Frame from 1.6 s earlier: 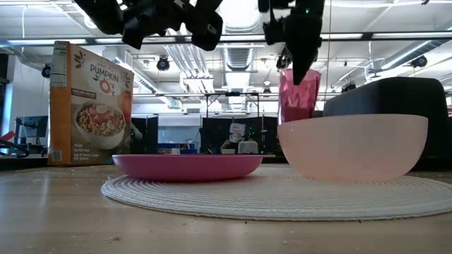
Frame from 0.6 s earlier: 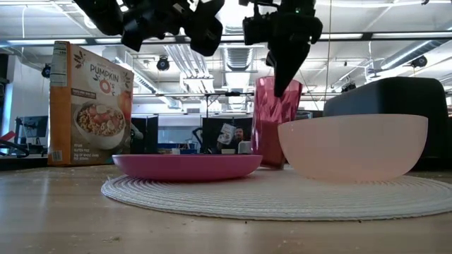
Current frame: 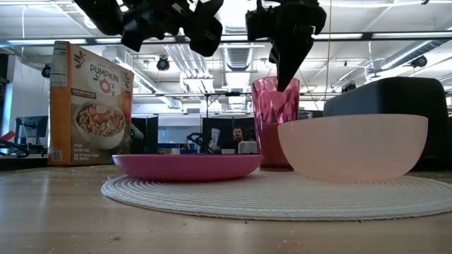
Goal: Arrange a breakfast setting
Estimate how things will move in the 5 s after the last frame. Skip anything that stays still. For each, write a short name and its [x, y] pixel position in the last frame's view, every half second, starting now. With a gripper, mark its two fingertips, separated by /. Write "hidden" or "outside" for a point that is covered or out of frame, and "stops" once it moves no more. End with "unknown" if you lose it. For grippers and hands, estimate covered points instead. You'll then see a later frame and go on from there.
robot's left gripper: [218, 1]/outside outside [214, 2]/outside outside outside outside [158, 34]/[154, 26] [153, 42]/[149, 36] stops
robot's right gripper: [286, 84]/[285, 85] [285, 72]/[284, 75] [299, 47]/[297, 50] [322, 49]/[322, 53] [376, 59]/[374, 64] [359, 68]/[358, 72] [368, 79]/[364, 84] [369, 86]/[365, 92] [353, 55]/[351, 62] [354, 51]/[356, 55] [371, 50]/[380, 53]

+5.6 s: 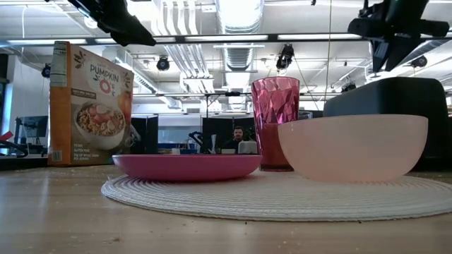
brown bagel: hidden hidden hidden hidden hidden hidden hidden hidden [341, 55] [299, 31] [277, 17]
robot's left gripper: [154, 44]/[150, 39] [152, 53]/[148, 49] [153, 58]/[148, 54] [153, 58]/[148, 55] [152, 58]/[148, 55] [152, 58]/[148, 55] [152, 58]/[148, 55] [152, 58]/[148, 54] [161, 48]/[157, 44] [186, 23]/[182, 16] [196, 10]/[192, 3]
robot's right gripper: [378, 67]/[388, 66] [371, 70]/[380, 70] [370, 80]/[379, 79] [371, 81]/[378, 81] [370, 88]/[376, 87] [372, 88]/[374, 88] [374, 83]/[376, 82] [367, 71]/[369, 70] [351, 40]/[353, 40] [297, 5]/[298, 7] [283, 6]/[283, 8]

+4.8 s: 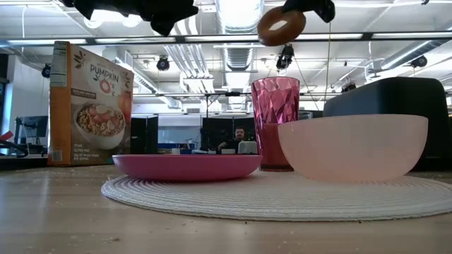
brown bagel: [281, 26] [270, 4] [252, 6] [235, 5] [237, 4] [275, 41] [313, 57] [351, 74] [360, 79] [362, 82] [363, 83]
robot's left gripper: [196, 11]/[192, 3] [197, 12]/[191, 1] [211, 10]/outside [221, 2]/outside outside [221, 1]/outside outside outside outside outside outside
robot's right gripper: [287, 9]/[287, 10] outside outside outside outside [281, 21]/[281, 22] [341, 48]/[343, 48] [349, 60]/[351, 59] [357, 72]/[359, 71] [349, 63]/[354, 61] [342, 61]/[347, 60]

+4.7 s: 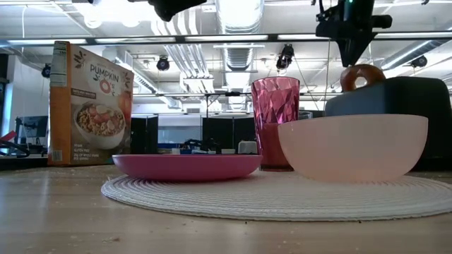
brown bagel: [363, 83] [363, 83] [366, 81] [369, 78] [368, 79] [366, 81] [363, 83] [363, 83] [367, 79] [372, 74] [374, 79]
robot's left gripper: outside [204, 0]/outside [203, 5]/outside [204, 6]/outside [203, 8]/outside [203, 8]/outside [202, 12]/[198, 2] [201, 13]/[197, 3] [201, 15]/[197, 5] [201, 15]/[197, 5] [199, 20]/[194, 10]
robot's right gripper: [348, 63]/[353, 61] [330, 61]/[335, 62] [342, 72]/[346, 71] [353, 69]/[357, 68] [352, 66]/[357, 65] [343, 60]/[348, 59] [347, 62]/[353, 61] [353, 72]/[358, 70] [358, 70]/[359, 70] [365, 61]/[367, 61] [368, 67]/[369, 67]

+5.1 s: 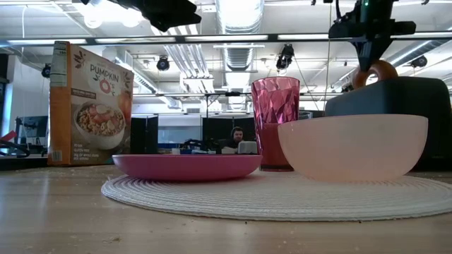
robot's left gripper: [199, 20]/[194, 11] [199, 20]/[194, 10] [199, 21]/[194, 11] [198, 21]/[193, 12] [198, 21]/[194, 11] [198, 22]/[193, 11] [198, 22]/[193, 11] [198, 22]/[193, 11] [197, 22]/[193, 11] [145, 35]/[136, 15] [146, 31]/[143, 19]
robot's right gripper: [367, 67]/[369, 67] [365, 64]/[367, 64] [364, 63]/[366, 63] [364, 74]/[366, 74] [368, 63]/[370, 63] [374, 73]/[377, 73] [364, 62]/[373, 64] [371, 70]/[380, 71] [357, 61]/[362, 62] [345, 62]/[347, 64] [349, 40]/[350, 44]

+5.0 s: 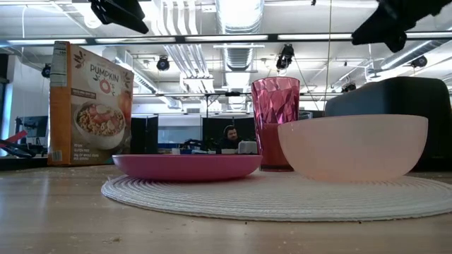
robot's left gripper: [146, 31]/[143, 19] [152, 27]/[151, 15] [152, 26]/[151, 15] [153, 26]/[151, 15] [162, 28]/[163, 15] [103, 69]/[110, 62] [73, 66]/[100, 64] [92, 37]/[117, 32] [81, 34]/[104, 34] [62, 48]/[86, 51] [46, 64]/[73, 70]

